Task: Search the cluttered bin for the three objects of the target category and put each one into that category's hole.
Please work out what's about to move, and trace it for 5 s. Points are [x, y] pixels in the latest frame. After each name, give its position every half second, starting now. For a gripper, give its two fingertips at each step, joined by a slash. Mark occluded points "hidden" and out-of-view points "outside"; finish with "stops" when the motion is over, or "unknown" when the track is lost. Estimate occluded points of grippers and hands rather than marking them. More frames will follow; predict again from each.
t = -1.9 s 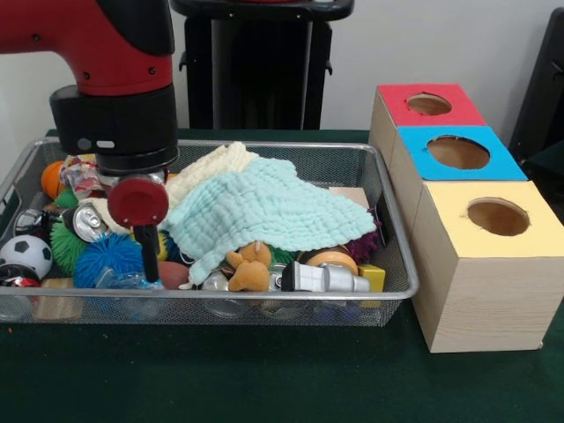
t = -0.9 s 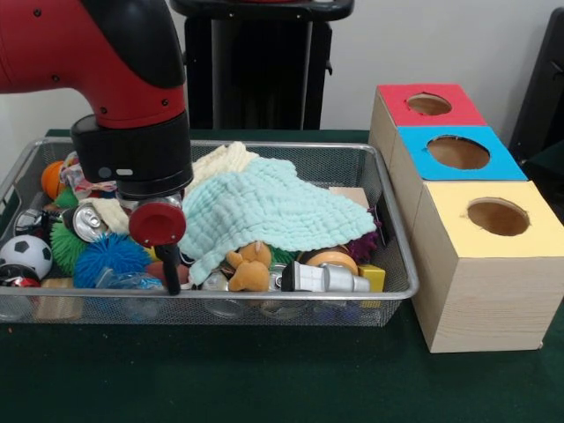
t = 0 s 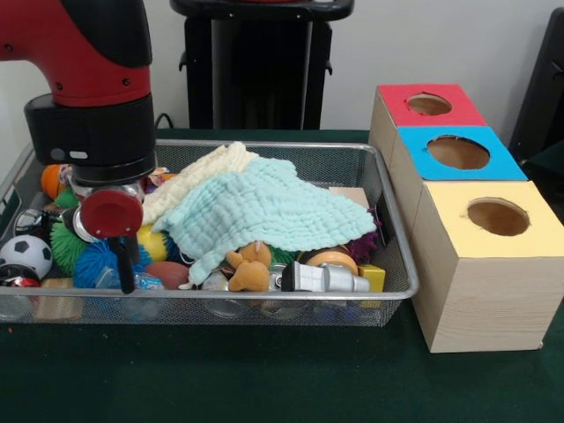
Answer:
gripper: [136, 269]/[134, 290] [141, 274]/[140, 295] [158, 280]/[157, 302] [157, 280]/[157, 302] [155, 296]/[154, 297] [154, 295]/[154, 295] [150, 286]/[150, 286] [136, 267]/[135, 283] [119, 267]/[117, 287] [123, 264]/[119, 283] [122, 220]/[114, 234]

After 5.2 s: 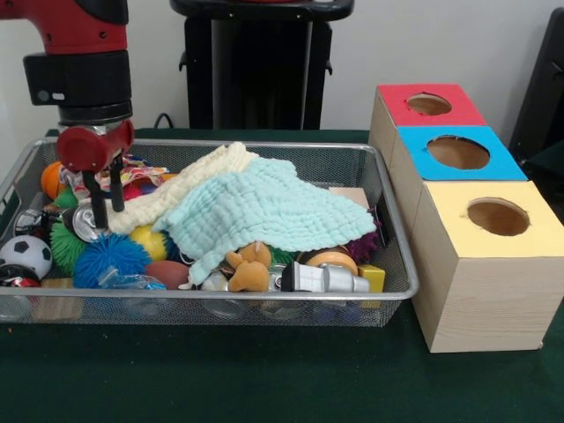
gripper: [117, 214]/[106, 226] [119, 223]/[106, 235] [129, 191]/[115, 204] [145, 130]/[132, 142] [179, 141]/[171, 153] [190, 182]/[183, 197] [161, 209]/[150, 225] [144, 216]/[130, 232] [150, 224]/[138, 241] [160, 236]/[150, 254] [155, 241]/[144, 258]

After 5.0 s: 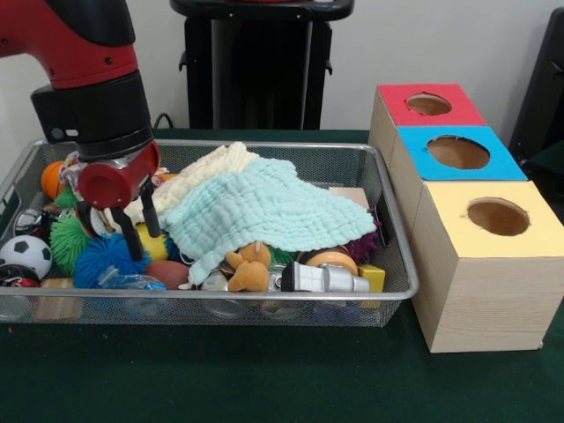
dark soda can: [93, 218] [93, 218] [93, 218] [93, 218] [93, 218] [93, 218] [93, 218] [93, 218] [110, 219] [102, 218] [89, 217]
gripper: [155, 241]/[144, 258] [124, 253]/[109, 271] [108, 270]/[90, 289] [107, 270]/[90, 288] [107, 270]/[90, 288] [105, 262]/[89, 280] [106, 219]/[93, 235] [108, 214]/[97, 230] [140, 229]/[133, 246] [123, 220]/[114, 236] [69, 169]/[54, 184]

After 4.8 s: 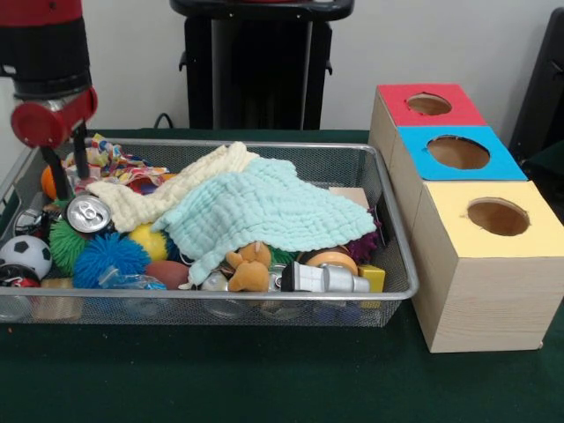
gripper: [83, 183]/[70, 199] [80, 178]/[66, 193] [120, 210]/[109, 226] [127, 213]/[117, 229] [126, 209]/[116, 225] [143, 212]/[134, 227] [146, 227]/[137, 244] [136, 241]/[125, 259] [138, 247]/[128, 265] [146, 254]/[137, 271] [141, 258]/[131, 276]

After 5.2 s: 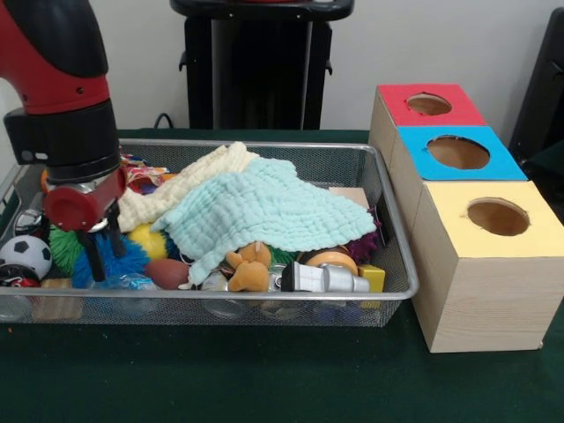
blue spiky ball: [108, 265] [100, 268] [107, 266] [114, 264] [115, 263] [133, 241] [214, 174] [256, 162] [253, 165] [231, 170] [225, 170]
dark soda can: [87, 217] [90, 217] [90, 217] hidden hidden [88, 212] [100, 219] [100, 219] [98, 219] stops
mint cloth: [260, 212] [260, 212] [260, 212] [260, 212] [260, 212] [262, 212] [278, 209] [286, 212] [283, 215] [275, 219] [273, 217]
brown toy football: [167, 275] [165, 274] [167, 274] [172, 271] [173, 271] [179, 268] [175, 271] [175, 271] [172, 271] [168, 271] [166, 272]
gripper: [122, 261]/[110, 279] [88, 271]/[74, 289] [109, 270]/[97, 288] [123, 267]/[117, 278] [124, 269]/[124, 269] [153, 224]/[153, 224] [233, 160]/[233, 160] [292, 176]/[292, 176] [289, 187]/[286, 190] [274, 188]/[266, 195] [270, 187]/[262, 194]

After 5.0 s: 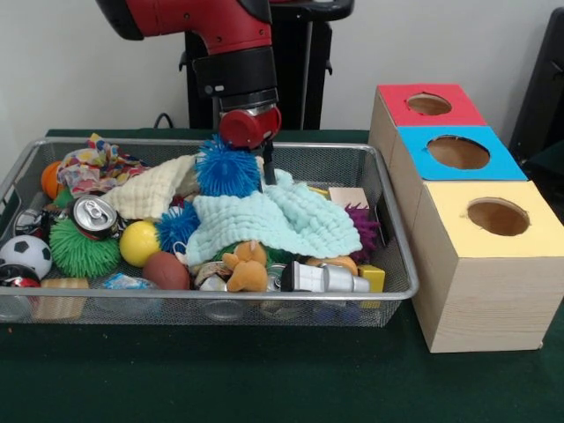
blue spiky ball: [227, 169] [207, 176] [186, 185] stops
gripper: [270, 187]/[261, 195] [280, 155]/[271, 163] [308, 74]/[301, 86] [267, 33]/[257, 46] [248, 61]/[240, 74] [252, 91]/[243, 105] [244, 91]/[233, 104] [251, 92]/[238, 105] [260, 97]/[245, 111] [230, 128]/[212, 141] [203, 162]/[182, 175]

